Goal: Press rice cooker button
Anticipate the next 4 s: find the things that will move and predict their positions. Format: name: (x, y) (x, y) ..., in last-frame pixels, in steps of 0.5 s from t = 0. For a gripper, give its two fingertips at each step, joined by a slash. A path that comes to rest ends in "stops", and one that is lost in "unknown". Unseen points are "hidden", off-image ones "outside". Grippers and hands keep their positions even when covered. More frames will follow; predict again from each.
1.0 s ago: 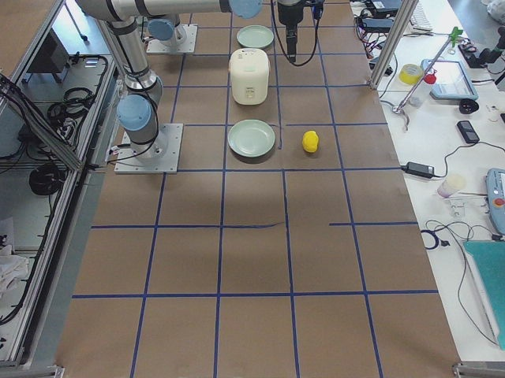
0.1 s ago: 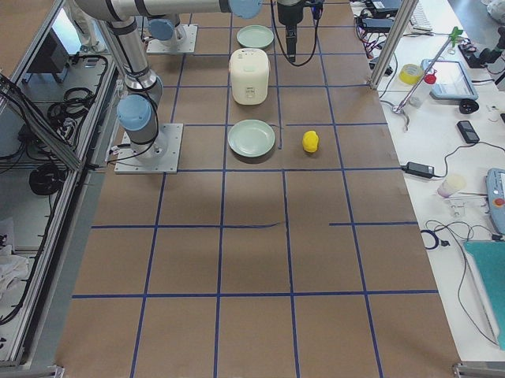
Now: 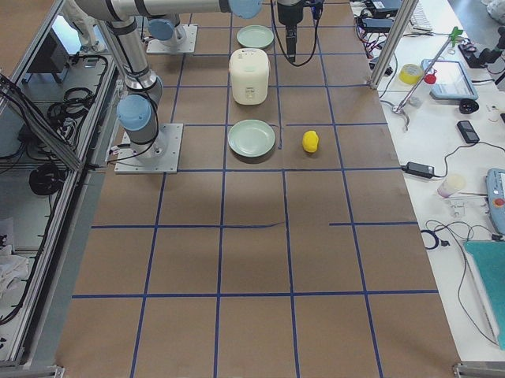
cream rice cooker lid: (249, 61) (249, 61) (249, 61) (249, 61) (249, 61) (249, 61) (249, 55) (248, 46) (247, 37)
black robot gripper: (292, 62)/(292, 61) (288, 61)/(288, 60) (283, 60)/(283, 59) (274, 62)/(274, 60) (263, 64)/(263, 63) (252, 67)/(252, 65) (259, 67)/(259, 65) (272, 65)/(272, 63) (284, 64)/(284, 62)

